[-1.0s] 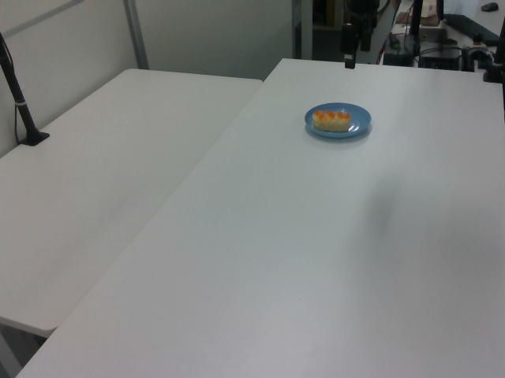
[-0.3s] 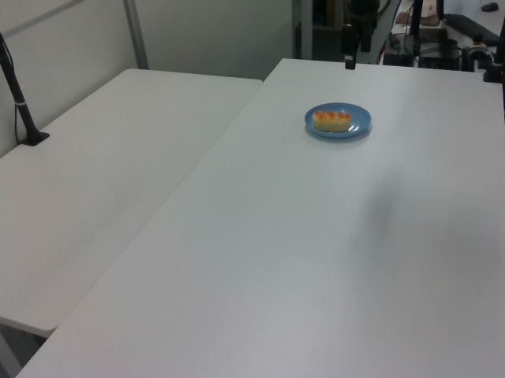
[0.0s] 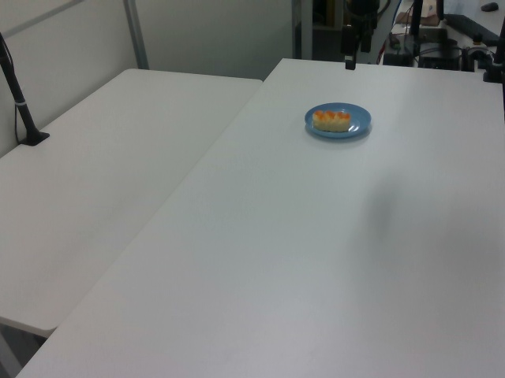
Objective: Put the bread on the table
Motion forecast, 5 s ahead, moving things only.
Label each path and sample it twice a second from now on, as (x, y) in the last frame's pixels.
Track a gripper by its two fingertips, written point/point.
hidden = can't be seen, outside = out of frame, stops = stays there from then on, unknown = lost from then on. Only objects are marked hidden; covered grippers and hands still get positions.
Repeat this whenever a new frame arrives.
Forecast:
bread with orange top: (331, 121) (331, 121) (331, 121) (331, 121) (331, 121) (331, 120) (326, 114) (310, 131) (301, 163) (301, 171) (301, 172)
gripper: (365, 53)/(351, 69) (367, 53)/(356, 69) (358, 83)/(349, 99) (348, 100)/(340, 117) (342, 107)/(334, 124) (337, 116)/(331, 127) (332, 113)/(328, 120) (314, 124)/(311, 132) (305, 165)/(301, 175) (304, 148)/(296, 168) (333, 84)/(323, 103)

